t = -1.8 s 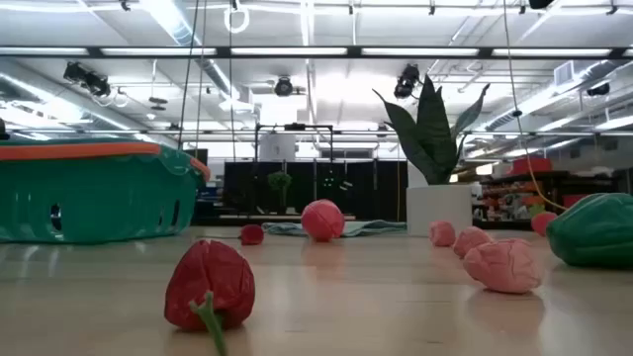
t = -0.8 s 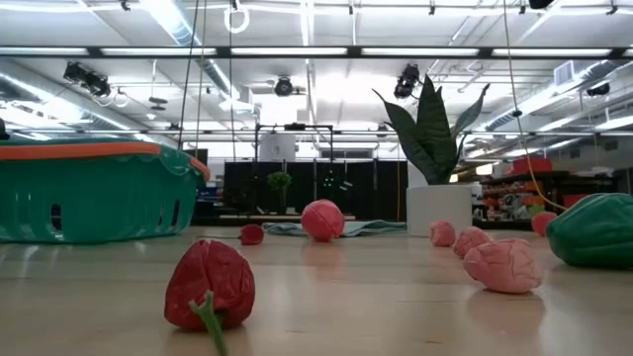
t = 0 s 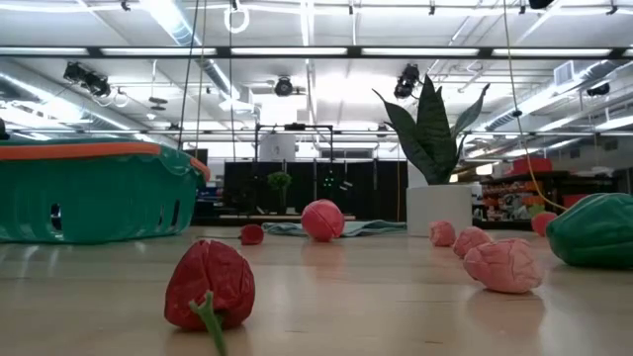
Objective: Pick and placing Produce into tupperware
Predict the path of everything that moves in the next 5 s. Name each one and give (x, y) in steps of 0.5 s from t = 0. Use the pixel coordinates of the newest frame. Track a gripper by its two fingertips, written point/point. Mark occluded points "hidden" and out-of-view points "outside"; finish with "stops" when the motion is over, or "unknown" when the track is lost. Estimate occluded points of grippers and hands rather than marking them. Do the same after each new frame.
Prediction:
robot's left gripper: outside outside outside outside outside outside outside (218, 9)/outside (217, 15)/(222, 7) (215, 21)/(220, 16) (216, 21)/(219, 16)
robot's right gripper: outside outside outside outside outside outside outside/(448, 3) (488, 103)/(497, 100) (552, 118)/(566, 115) (528, 172)/(547, 169) (530, 199)/(552, 197)

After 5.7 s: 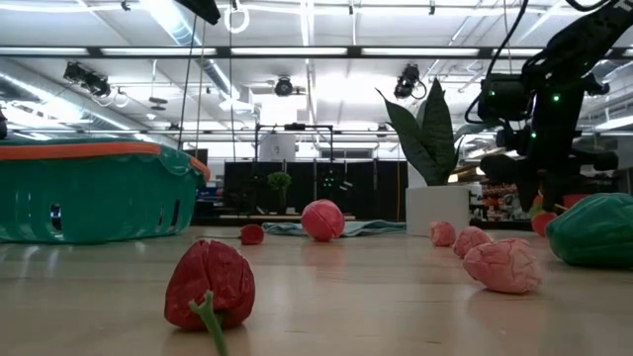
bright red round fruit: (545, 223) (546, 223) (547, 223) (549, 223) (539, 212) (532, 162) (446, 69) (348, 80) (243, 79) (179, 106) (176, 145)
robot's left gripper: (216, 21)/(219, 16) (216, 21)/(219, 16) (216, 21)/(219, 16) (216, 21)/(219, 16) (216, 21)/(219, 16) (216, 21)/(219, 16) (216, 21)/(219, 16) (214, 21)/(219, 18) (208, 17)/(214, 17) (182, 4)/(191, 5) (179, 3)/(188, 5)
robot's right gripper: (527, 213)/(547, 210) (529, 214)/(549, 211) (532, 222)/(551, 218) (536, 218)/(542, 217) (497, 202)/(498, 202) (520, 140)/(520, 140) (429, 27)/(429, 27) (329, 54)/(329, 54) (228, 47)/(228, 47) (154, 61)/(154, 61) (130, 97)/(133, 99)

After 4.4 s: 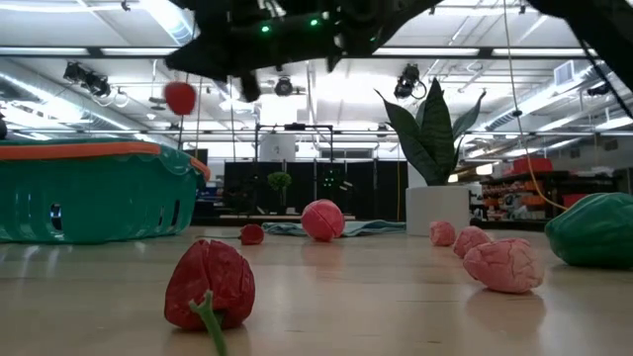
bright red round fruit: (180, 98) (176, 137) (173, 177) (169, 217) (167, 218) stops
small dark red stemmed fruit: (251, 234) (251, 234) (251, 234) (251, 234) (251, 234) (251, 234) (251, 234) (251, 234) (259, 234) (265, 233) (259, 143)
robot's left gripper: (185, 5)/(194, 6) (179, 3)/(188, 4) (179, 3)/(188, 5) (194, 9)/(200, 4) (230, 58)/(232, 50) (242, 139)/(242, 135) (252, 201)/(251, 205) (265, 208)/(267, 210) (243, 242)/(244, 248) (251, 244)/(252, 247) (247, 158)/(247, 158)
robot's right gripper: (166, 59)/(167, 59) (130, 91)/(131, 92) (160, 61)/(169, 67) outside/(343, 10) (415, 46)/(421, 49) (438, 89)/(445, 91) (441, 83)/(447, 85) stops

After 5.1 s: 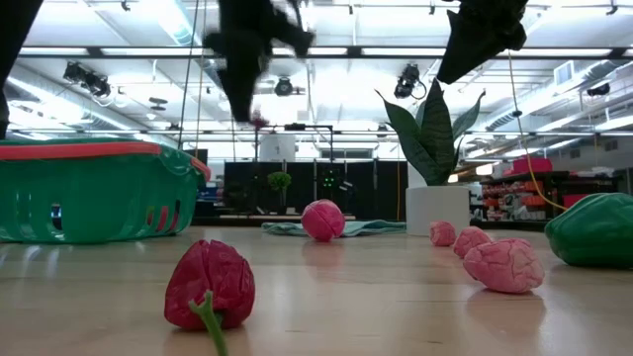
large pinkish-red fruit: (322, 221) (322, 221) (322, 221) (322, 221) (322, 221) (322, 221) (322, 221) (321, 186) (225, 124) (156, 138) (143, 199)
robot's left gripper: (241, 122)/(241, 122) (169, 78)/(169, 78) (121, 153)/(123, 152) (236, 27)/(237, 11) (304, 128)/(296, 130) (337, 185)/(313, 198) (341, 213)/(313, 230) (333, 191)/(316, 208) (226, 123)/(224, 130) (111, 137)/(106, 144) (129, 183)/(126, 189)

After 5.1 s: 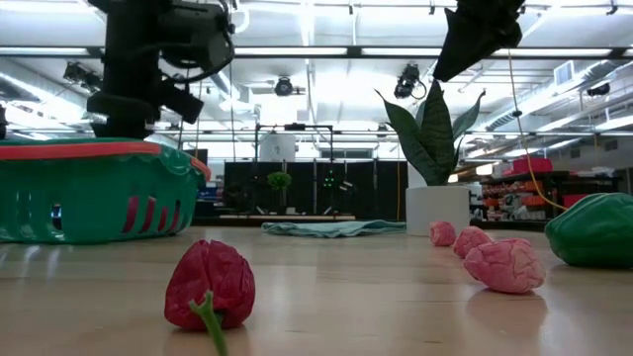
small pink wrinkled fruit: (442, 233) (442, 233) (442, 233) (442, 234) (442, 234) (411, 209) (301, 163) (167, 155) (136, 192) hidden hidden
robot's left gripper: (127, 178)/(123, 184) (234, 80)/(239, 65) (354, 115)/(353, 110) (429, 185)/(431, 185) (442, 219)/(449, 223) (441, 223)/(441, 223) (296, 111)/(296, 111) (157, 153)/(157, 153) (143, 167)/(144, 168) (157, 164)/(158, 165) (161, 163)/(160, 164)
robot's right gripper: (436, 79)/(442, 82) (436, 79)/(442, 82) (434, 78)/(440, 81) (434, 78)/(439, 79) (434, 78)/(439, 79) (434, 78)/(439, 79) (435, 79)/(440, 80) (434, 78)/(439, 79) (431, 76)/(437, 78) (439, 79)/(440, 92) (465, 147)/(460, 156)

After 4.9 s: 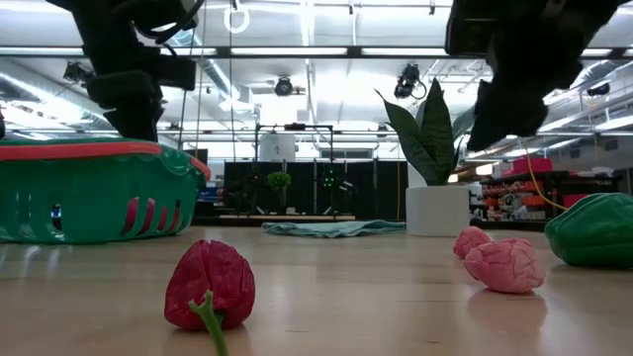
medium pink wrinkled fruit: (473, 243) (473, 243) (473, 243) (435, 209) (384, 164) hidden hidden hidden hidden hidden hidden
green bell pepper: (596, 230) (596, 230) (596, 230) (596, 230) (596, 230) (596, 230) (596, 230) (596, 230) (596, 230) (596, 230) (613, 235)
robot's left gripper: (159, 164)/(157, 165) (163, 163)/(161, 164) (178, 158)/(177, 158) (179, 157)/(178, 158) (201, 63)/(199, 62) outside outside outside outside stops
robot's right gripper: (473, 139)/(470, 150) (446, 159)/(442, 168) (475, 226)/(460, 225) (474, 255)/(464, 250) (344, 117)/(346, 121) (217, 25)/(222, 32) (121, 103)/(133, 108) (220, 45)/(232, 60) outside (588, 122)/(551, 137) outside/(589, 221)

